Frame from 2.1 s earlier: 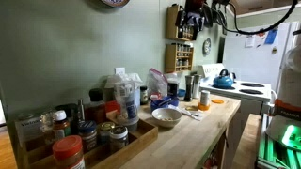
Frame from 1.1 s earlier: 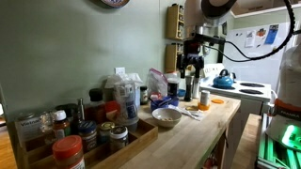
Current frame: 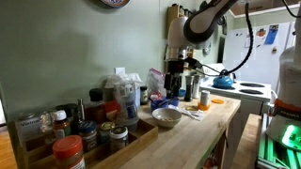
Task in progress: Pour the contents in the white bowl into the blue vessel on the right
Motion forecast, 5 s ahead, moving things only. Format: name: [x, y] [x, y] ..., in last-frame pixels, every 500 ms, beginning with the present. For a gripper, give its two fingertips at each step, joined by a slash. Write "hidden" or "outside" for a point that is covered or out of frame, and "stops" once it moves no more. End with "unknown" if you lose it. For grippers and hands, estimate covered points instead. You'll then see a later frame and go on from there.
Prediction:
gripper: [176, 96]/[169, 99] [169, 95]/[164, 98] [159, 95]/[159, 101] [156, 107]/[158, 112] [149, 104]/[154, 110] [149, 105]/[156, 110] [151, 108]/[159, 113] [153, 109]/[161, 114] [153, 109]/[161, 114] [155, 112]/[159, 115] [156, 114]/[158, 115]

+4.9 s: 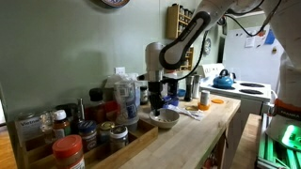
white bowl: [164, 118] [162, 117] [161, 111] [160, 112] [158, 115] [157, 117] [158, 116] [159, 115] [160, 113] [158, 101] [156, 88]
gripper: [156, 114]/[158, 115] [156, 111]/[157, 111] [156, 106]/[156, 107] [156, 106]/[156, 106] [155, 109]/[156, 109] [152, 112]/[154, 112] [151, 110]/[155, 112] [153, 115]/[154, 115] [154, 110]/[155, 110] [152, 84]/[153, 84] [147, 78]/[147, 78]

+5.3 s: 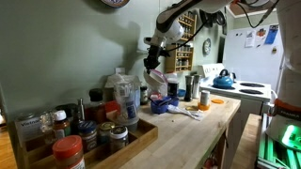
white bowl: [154, 80] [157, 80] [159, 81] [159, 81] [159, 81] [159, 81] [160, 79] [159, 79] stops
gripper: [147, 75]/[148, 75] [155, 75]/[156, 76] [155, 76]/[155, 76] [154, 75]/[154, 75] [154, 74]/[154, 74] [157, 74]/[157, 75] [157, 72]/[157, 73] [156, 71]/[156, 71] stops

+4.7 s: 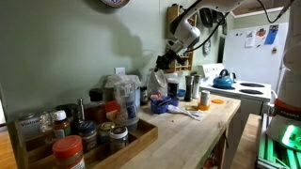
white bowl: [159, 78] [158, 77] [160, 77] [162, 77] [163, 76] [163, 71] [162, 67] [164, 62] [165, 60] [166, 61] [165, 57]
gripper: [154, 71]/[155, 72] [154, 70]/[155, 71] [156, 67]/[156, 68] [159, 68]/[159, 68] [160, 70]/[161, 70] [159, 63]/[160, 64] [159, 59]/[159, 60] [162, 54]/[162, 55] [163, 51]/[163, 52] [164, 54]/[164, 55] [163, 50]/[163, 51]

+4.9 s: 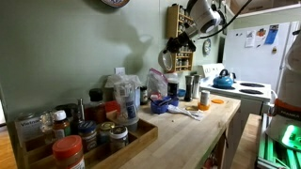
white bowl: [165, 60] [164, 50] [164, 43] [165, 42] [166, 44] [168, 47] [169, 48] [168, 50] [169, 47] [170, 45] [169, 50]
gripper: [163, 52]/[164, 53] [163, 42]/[163, 43] [164, 32]/[164, 32] [164, 33]/[164, 34] [166, 36]/[166, 37] [167, 39]/[168, 40] [168, 38]/[168, 39] [168, 41]/[168, 41] [168, 40]/[168, 41] [169, 36]/[170, 37] [169, 40]/[169, 41]

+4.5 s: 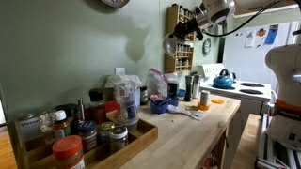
white bowl: [170, 45] [169, 50] [168, 55] [167, 58] [168, 60] [167, 62] [166, 62] [166, 67] [166, 72] [167, 76] [171, 76]
gripper: [169, 36]/[169, 37] [169, 40]/[169, 41] [168, 44]/[168, 45] [166, 47]/[166, 48] [166, 47]/[166, 48] [166, 50]/[166, 51] [165, 51]/[166, 52] [165, 53]/[165, 54] [165, 59]/[166, 60] [160, 67]/[160, 68] [161, 70]/[163, 70]

